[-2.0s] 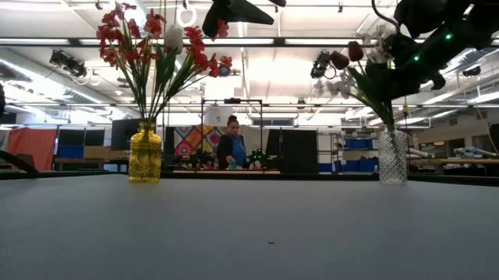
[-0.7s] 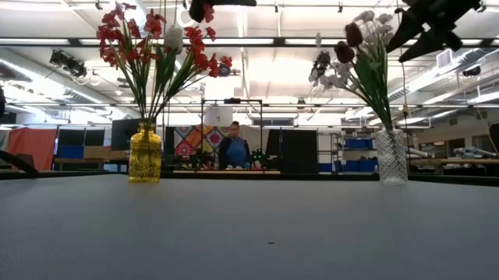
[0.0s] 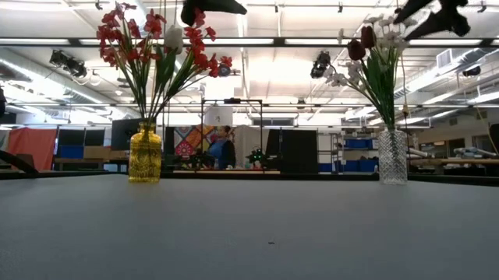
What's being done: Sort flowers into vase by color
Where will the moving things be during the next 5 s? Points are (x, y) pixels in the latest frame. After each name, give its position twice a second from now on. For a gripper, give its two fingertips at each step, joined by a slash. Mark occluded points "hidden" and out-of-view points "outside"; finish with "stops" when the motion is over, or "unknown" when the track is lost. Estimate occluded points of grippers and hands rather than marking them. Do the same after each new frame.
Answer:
robot's left gripper: (246, 12)/outside outside outside (182, 60)/(182, 60) (188, 68)/(187, 68) (188, 75)/(188, 75) (163, 82)/(163, 82) (149, 82)/(149, 82) (138, 84)/(137, 84) (142, 74)/(141, 74) (142, 68)/(142, 68)
robot's right gripper: (391, 29)/(403, 45) outside outside (365, 14)/(365, 14) (371, 53)/(371, 53) (369, 63)/(369, 63) (374, 69)/(374, 69) (386, 67)/(386, 67) (391, 64)/(391, 64) (393, 59)/(393, 59) (399, 67)/(399, 67)

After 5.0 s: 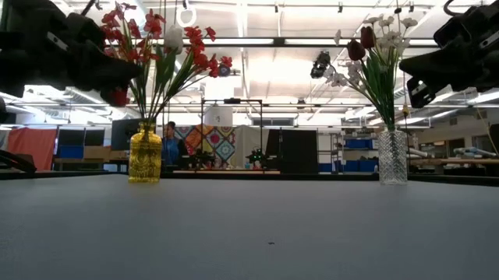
robot's left gripper: (142, 68)/(142, 68) (115, 74)/(115, 74) (111, 72)/(110, 71) (123, 67)/(122, 66) stops

